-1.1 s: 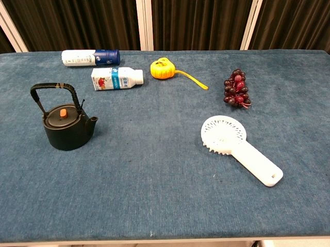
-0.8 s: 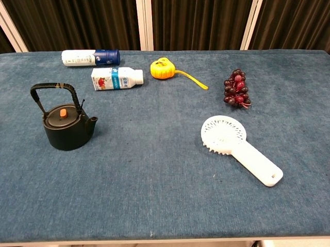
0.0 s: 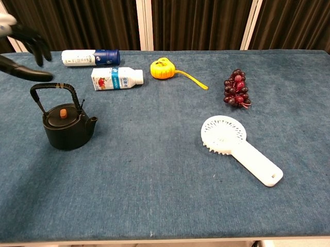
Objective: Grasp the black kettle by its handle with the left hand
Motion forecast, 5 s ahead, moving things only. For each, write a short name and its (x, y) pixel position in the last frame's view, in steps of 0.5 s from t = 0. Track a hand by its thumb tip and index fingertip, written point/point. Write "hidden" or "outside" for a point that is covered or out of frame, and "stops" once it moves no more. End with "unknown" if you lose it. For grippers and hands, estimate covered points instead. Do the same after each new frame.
black kettle: (65, 121) (65, 121) (65, 121) (66, 122) (69, 123) (67, 121) (55, 114) (38, 104) (29, 100) (24, 98) (18, 92)
left robot hand: (52, 78)/(49, 59) (80, 81)/(66, 83) (88, 89)/(63, 101) (94, 97)/(61, 108) (97, 106)/(49, 112) (94, 96)/(45, 105) (84, 77)/(34, 91) (68, 79)/(18, 81) (55, 84)/(11, 77) (42, 75)/(8, 74) (36, 69)/(4, 68)

